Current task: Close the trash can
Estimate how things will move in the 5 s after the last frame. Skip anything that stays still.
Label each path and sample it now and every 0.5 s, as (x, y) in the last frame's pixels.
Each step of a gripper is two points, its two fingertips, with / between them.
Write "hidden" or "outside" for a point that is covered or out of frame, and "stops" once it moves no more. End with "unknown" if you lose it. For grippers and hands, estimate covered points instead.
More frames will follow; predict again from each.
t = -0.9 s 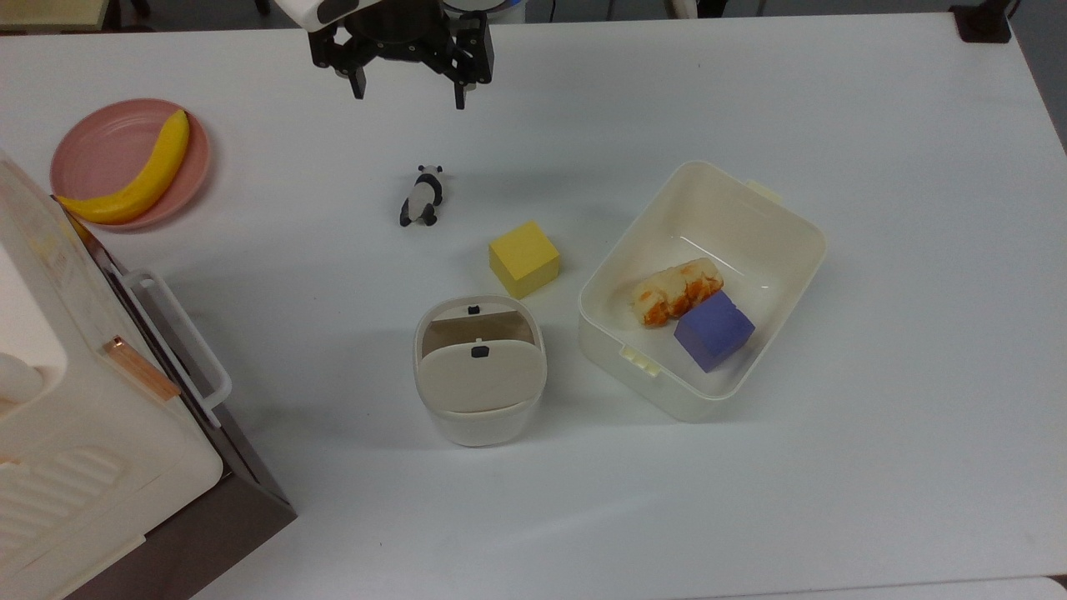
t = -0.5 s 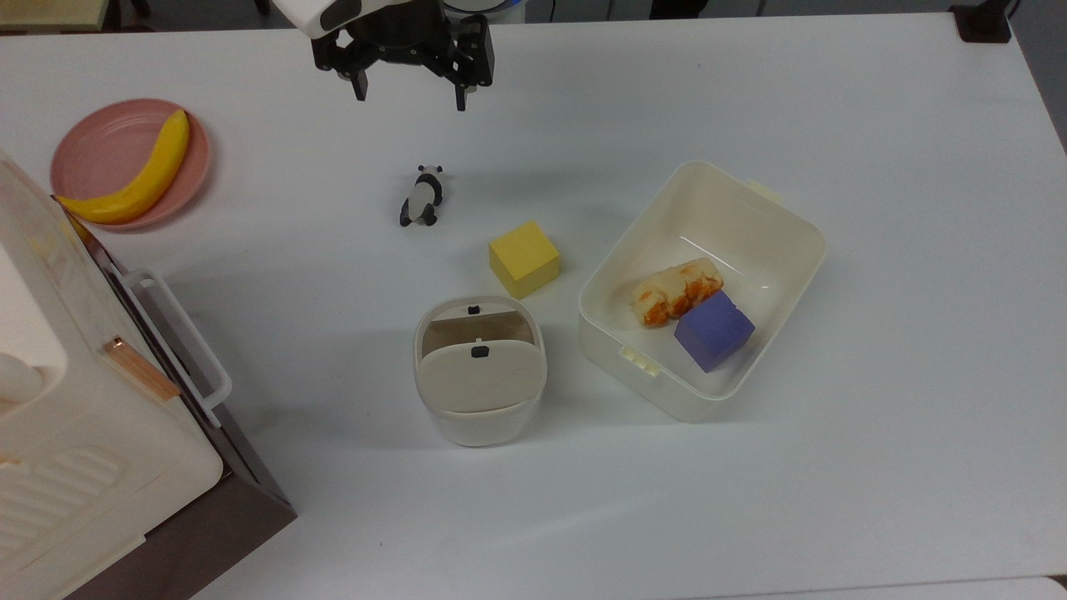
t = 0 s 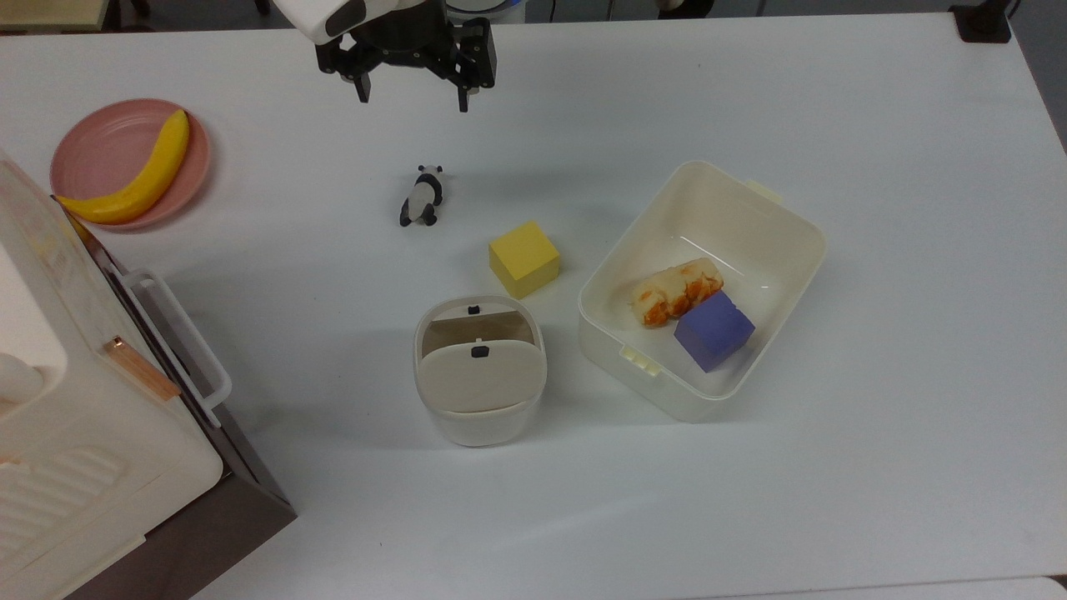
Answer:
small white trash can: (480, 370) (480, 370) (480, 370) (480, 370) (480, 370) (481, 373) (480, 371) (478, 367) (478, 366) (463, 360) (447, 357)
gripper: (371, 98)/(461, 107) (376, 101)/(465, 109) (389, 123)/(461, 124) (440, 225)/(441, 225) (470, 338)/(471, 338) (507, 392)/(508, 392) (504, 363)/(505, 363) (505, 358)/(506, 358) (505, 357)/(506, 357) (482, 345)/(483, 345) (454, 342)/(455, 342)

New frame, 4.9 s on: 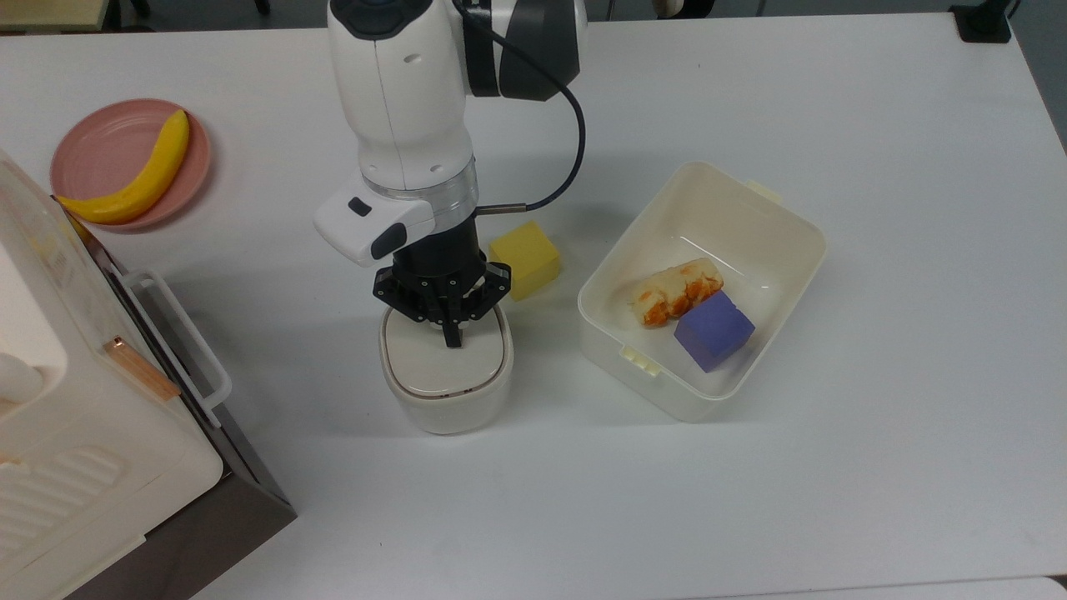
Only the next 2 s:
gripper: (457, 342)/(458, 342) (455, 339)/(456, 339) (459, 306)/(470, 306) (391, 119)/(472, 114) (361, 78)/(453, 76)

